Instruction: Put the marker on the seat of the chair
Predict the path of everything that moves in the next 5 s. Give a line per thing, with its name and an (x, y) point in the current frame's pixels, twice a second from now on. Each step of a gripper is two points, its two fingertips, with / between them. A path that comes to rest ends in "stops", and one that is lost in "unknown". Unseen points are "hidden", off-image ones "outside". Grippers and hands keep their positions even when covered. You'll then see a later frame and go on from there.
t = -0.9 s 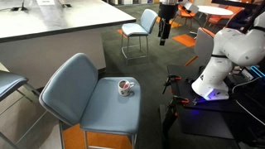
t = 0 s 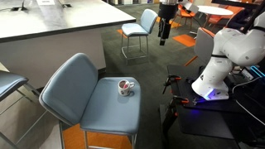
gripper: (159, 37)/(161, 45) (153, 35)/(155, 42) (135, 45)/(139, 53) (123, 61)/(126, 69) (119, 66)/(122, 74) (118, 74)/(122, 81) (121, 78)/(124, 84) (123, 84)/(126, 89) (124, 84)/(127, 89) (124, 83)/(127, 88) (124, 82)/(127, 86)

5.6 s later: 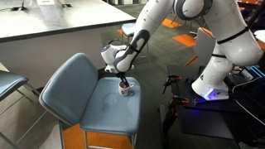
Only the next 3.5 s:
red marker: (125, 88) (125, 87) (126, 82) (119, 82) (106, 84) (105, 89) (108, 95) (110, 99)
gripper: (125, 83)/(128, 86) (126, 84)/(127, 86) (126, 80)/(127, 82) (123, 69)/(124, 71) (109, 76)/(110, 77) (101, 87)/(103, 88) (103, 89)/(105, 91) (102, 82)/(108, 86)

